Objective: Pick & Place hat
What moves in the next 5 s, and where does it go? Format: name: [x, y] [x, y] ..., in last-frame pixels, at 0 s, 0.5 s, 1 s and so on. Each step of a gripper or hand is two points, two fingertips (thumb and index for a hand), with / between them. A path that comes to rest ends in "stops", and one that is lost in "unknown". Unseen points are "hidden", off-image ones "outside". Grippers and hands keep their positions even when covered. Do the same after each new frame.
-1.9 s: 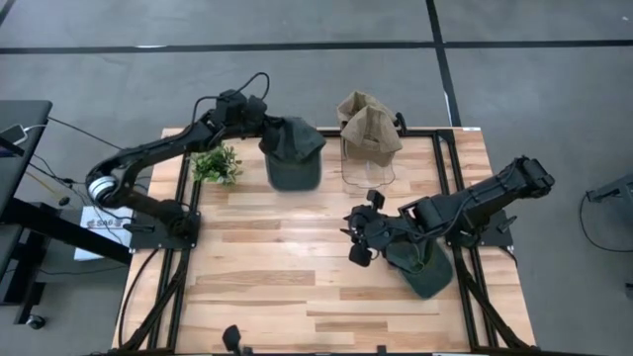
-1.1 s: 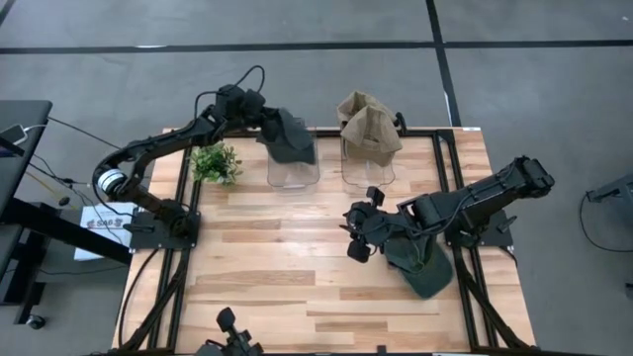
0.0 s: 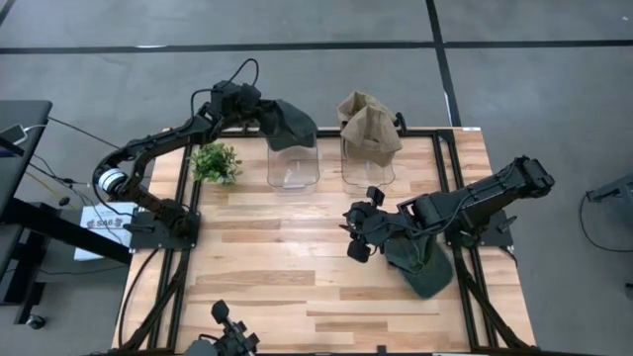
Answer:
dark green cap: [418, 261] [418, 261] [418, 261] [418, 261] [418, 261] [418, 261] [418, 261] [418, 261] [418, 261] [414, 261] [381, 257]
robot's left gripper: [275, 104]/[276, 104] [270, 100]/[274, 102] [263, 92]/[268, 95] [278, 101]/[282, 104] [311, 157]/[313, 162] [314, 223]/[315, 229] [309, 249]/[308, 256] [307, 250]/[306, 257] [307, 250]/[306, 257] [307, 250]/[305, 256] [285, 244]/[283, 250]
robot's right gripper: [340, 225]/[343, 216] [340, 225]/[343, 216] [342, 225]/[345, 216] [364, 217]/[368, 209] [381, 249]/[385, 241] [389, 291]/[393, 285] [390, 300]/[394, 295] [403, 292]/[408, 288] [407, 290]/[412, 286] [408, 288]/[408, 288] [376, 286]/[376, 286]

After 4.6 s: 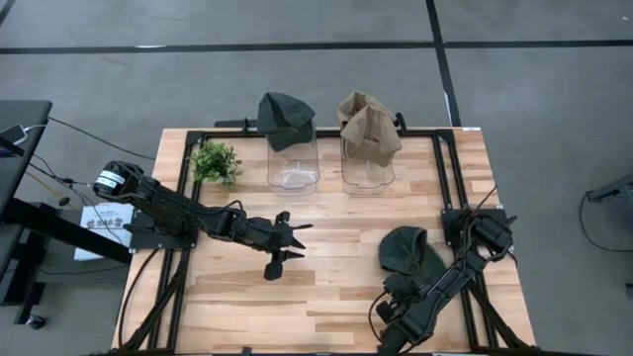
dark green cap: [412, 261] [373, 256] [333, 250] [318, 243] [328, 228] [327, 223] [322, 220] [320, 219] stops
robot's left gripper: [305, 250]/[304, 256] [278, 241]/[276, 248] [267, 234]/[266, 241] [276, 229]/[275, 235] [285, 228]/[285, 234] [285, 229]/[285, 235] [285, 219]/[286, 222] [285, 214]/[286, 217] stops
robot's right gripper: [405, 288]/[405, 288] [369, 285]/[369, 285] [342, 282]/[342, 282] [333, 277]/[333, 277] [341, 261]/[341, 261] [345, 254]/[345, 254] [338, 245]/[338, 245] [334, 248]/[335, 248] stops

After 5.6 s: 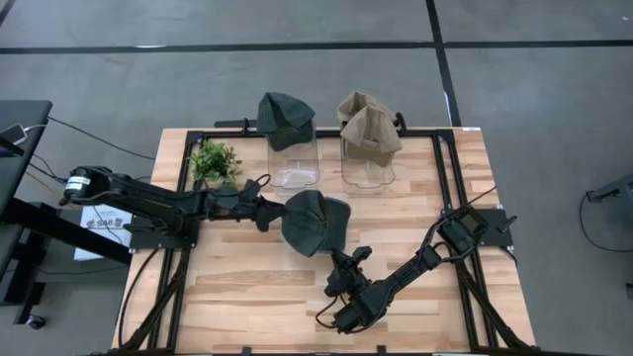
dark green cap: [315, 223] [314, 224] [311, 225] [308, 225] [301, 219] [289, 209] [276, 198] [268, 188] [268, 179] [268, 172] [276, 163]
robot's left gripper: [285, 207]/[288, 211] [291, 210]/[293, 213] [292, 214]/[292, 214] [292, 217]/[292, 217] [288, 211]/[288, 211] [279, 207]/[279, 207] [268, 187]/[268, 187] [272, 184]/[272, 184] [275, 159]/[275, 160] [271, 147]/[271, 148] [275, 144]/[275, 144]
robot's right gripper: [332, 249]/[332, 249] [330, 250]/[330, 250] [329, 253]/[331, 250] [329, 262]/[333, 251] [322, 275]/[325, 262] [321, 270]/[323, 262] [320, 269]/[322, 264] stops

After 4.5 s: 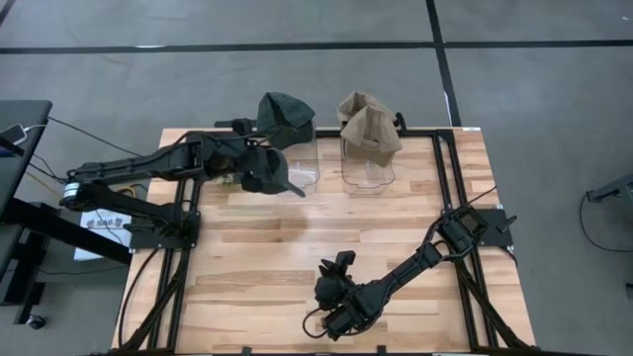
dark green cap: [268, 172] [276, 163] [283, 159] [287, 160] [286, 156] [284, 152] [285, 148] [285, 133] stops
hand on the left: outside outside outside outside outside outside outside [244, 348]/[232, 348] [244, 337]/[231, 339] [237, 334]/[226, 338] [239, 334]/[226, 337]
robot's left gripper: [271, 147]/[271, 148] [275, 144]/[275, 144] [274, 138]/[274, 138] [287, 146]/[287, 147] [282, 137]/[282, 137] [288, 131]/[288, 132] [288, 129]/[288, 129] [293, 118]/[293, 118] [289, 114]/[290, 117] [286, 101]/[287, 108] [285, 102]/[286, 109]

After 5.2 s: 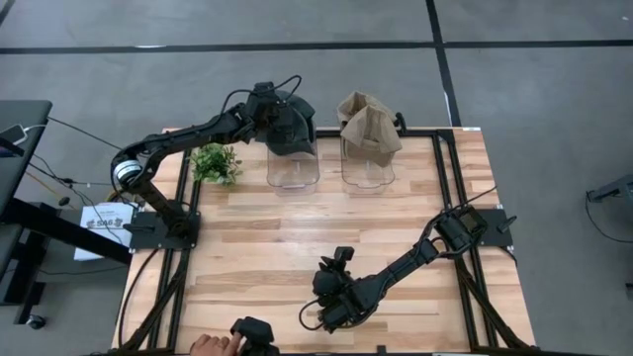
dark green cap: [287, 132] [289, 133] [286, 133] [284, 133] [287, 147] [291, 161] [291, 161] [291, 161] [291, 157] [295, 140] [296, 134]
robot's left gripper: [283, 103]/[285, 110] [283, 110]/[284, 117] [282, 113]/[283, 120] [278, 111]/[280, 118] [273, 107]/[275, 114] [262, 104]/[265, 111] [255, 165]/[257, 173] [250, 222]/[249, 229] [254, 219]/[254, 227] [259, 223]/[259, 231] [261, 222]/[261, 229]
robot's right gripper: [320, 262]/[322, 257] [320, 262]/[322, 257] [321, 262]/[322, 257] [321, 262]/[322, 257] [321, 262]/[322, 257] [320, 259]/[322, 255] [311, 239]/[311, 239] [293, 202]/[293, 202] [301, 170]/[301, 170] [305, 128]/[305, 128] [305, 110]/[305, 110]

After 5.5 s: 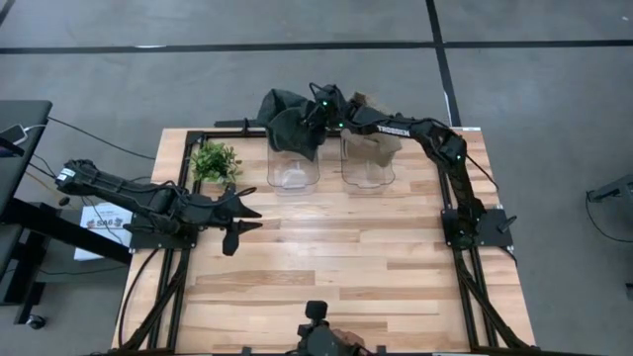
dark green cap: [297, 133] [295, 132] [295, 137] [293, 153] [291, 159] [293, 146] [295, 133] stops
robot's right gripper: [295, 122]/[295, 122] [287, 121]/[287, 121] [281, 108]/[281, 108] [285, 119]/[285, 119] [295, 169]/[295, 169] [311, 152]/[311, 152] [302, 114]/[302, 114] [297, 108]/[297, 108] [297, 110]/[297, 110] [291, 110]/[292, 110] [304, 129]/[304, 129]

